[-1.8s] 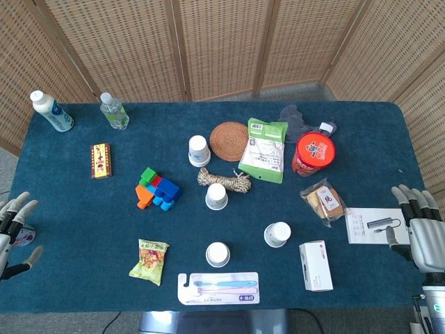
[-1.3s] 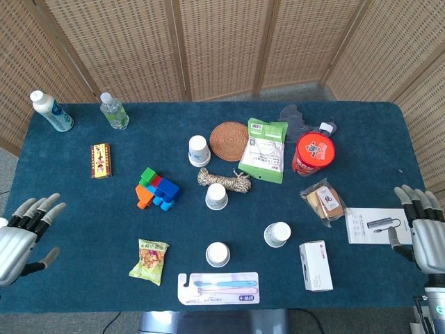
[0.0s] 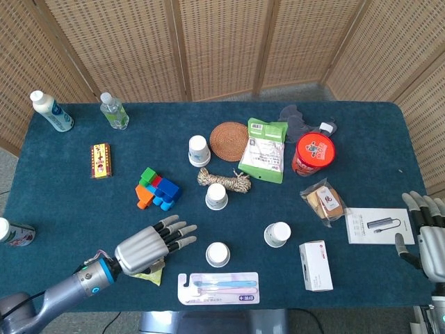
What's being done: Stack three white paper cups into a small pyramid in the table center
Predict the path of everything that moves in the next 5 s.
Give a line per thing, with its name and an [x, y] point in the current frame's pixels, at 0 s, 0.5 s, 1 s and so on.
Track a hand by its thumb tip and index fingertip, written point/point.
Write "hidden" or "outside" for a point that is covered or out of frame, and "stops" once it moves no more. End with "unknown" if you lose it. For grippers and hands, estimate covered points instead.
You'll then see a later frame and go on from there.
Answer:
white paper cup: [218, 255] [218, 255] [218, 255] [218, 255] [217, 252] [216, 247] [221, 234] [225, 227] [230, 217] stops
left robot hand: [163, 264]/[195, 239] [189, 268]/[222, 244] [205, 268]/[237, 247] [214, 267]/[242, 248] [216, 263]/[238, 248] [217, 257]/[232, 246] [222, 245]/[236, 233] [223, 244]/[245, 227] [212, 240]/[241, 217] [203, 226]/[230, 201] [202, 215]/[225, 192]
right robot hand: [398, 235]/[404, 195] [405, 236]/[412, 196] [413, 237]/[420, 197] [415, 238]/[423, 197] [416, 238]/[424, 197] [416, 238]/[425, 198] stops

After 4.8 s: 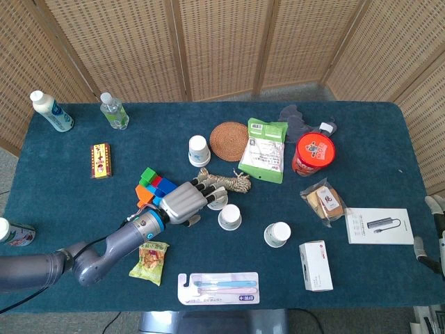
white paper cup: [216, 197] [216, 197] [216, 197] [216, 197] [213, 198] [210, 200] [209, 208] [208, 215] [210, 215] [212, 214] [213, 213]
left robot hand: [200, 217]/[226, 193] [205, 211]/[223, 190] [211, 208]/[229, 187] [215, 207]/[229, 189] [215, 205]/[225, 193] [211, 207]/[221, 194] [210, 215]/[220, 201] [210, 222]/[220, 207] [210, 223]/[222, 208] [210, 224]/[223, 208] [208, 227]/[221, 209]
right robot hand: [417, 238]/[426, 198] [420, 239]/[430, 198] [423, 240]/[434, 199] stops

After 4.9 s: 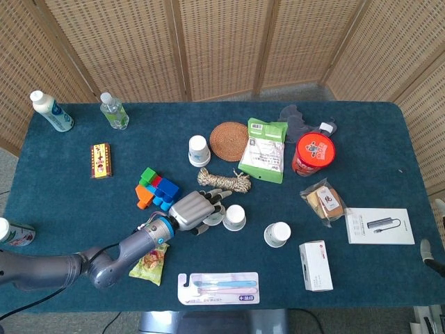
left robot hand: [208, 226]/[221, 209] [206, 229]/[221, 210] [205, 230]/[226, 207] [191, 219]/[217, 190] [159, 211]/[182, 177] [118, 213]/[135, 175] [94, 212]/[105, 170] [86, 211]/[96, 170] [79, 210]/[88, 168] [75, 210]/[82, 168] [70, 209]/[76, 168]
right robot hand: [424, 241]/[436, 200] [424, 241]/[435, 200] [423, 241]/[433, 200] [410, 238]/[416, 198] [385, 236]/[384, 197] [355, 240]/[347, 202] [324, 248]/[311, 213] [300, 250]/[283, 217] [287, 250]/[270, 218] [282, 249]/[266, 218] [279, 247]/[264, 218]

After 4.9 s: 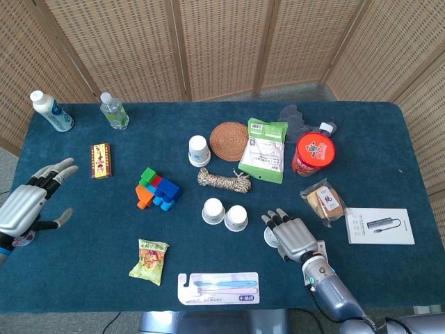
white paper cup: [277, 235] [277, 235] [279, 233] [279, 230] [274, 224] [259, 220] [240, 218] [228, 214] [223, 212] stops
left robot hand: [71, 209]/[77, 168] [68, 209]/[74, 167] [68, 208]/[73, 166] [67, 208]/[72, 165] [66, 208]/[71, 166] [65, 208]/[70, 165] [60, 209]/[64, 166] [56, 210]/[60, 167] [54, 210]/[57, 168] stops
right robot hand: [280, 248]/[263, 216] [279, 244]/[268, 223] [280, 242]/[270, 223] [281, 239]/[270, 221] [278, 232]/[265, 214] [264, 228]/[250, 210] [245, 226]/[229, 208] [232, 222]/[215, 204] [226, 220]/[208, 202] [225, 218]/[207, 200] [226, 218]/[207, 197]

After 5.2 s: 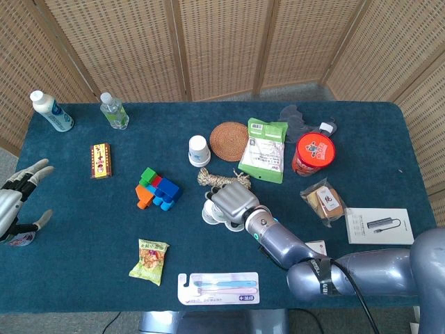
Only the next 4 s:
left robot hand: [51, 211]/[53, 168] [53, 211]/[55, 168] [51, 212]/[54, 168] [50, 211]/[53, 167] [47, 209]/[49, 165] [43, 209]/[45, 164] [39, 214]/[39, 169] [30, 223]/[26, 178] [19, 236]/[12, 191]
right robot hand: [227, 219]/[207, 196] [229, 219]/[204, 191] [230, 216]/[203, 183] [240, 198]/[219, 168] [261, 187]/[245, 154] [291, 190]/[278, 157] [315, 200]/[307, 168] [341, 205]/[334, 175] [372, 210]/[371, 180]

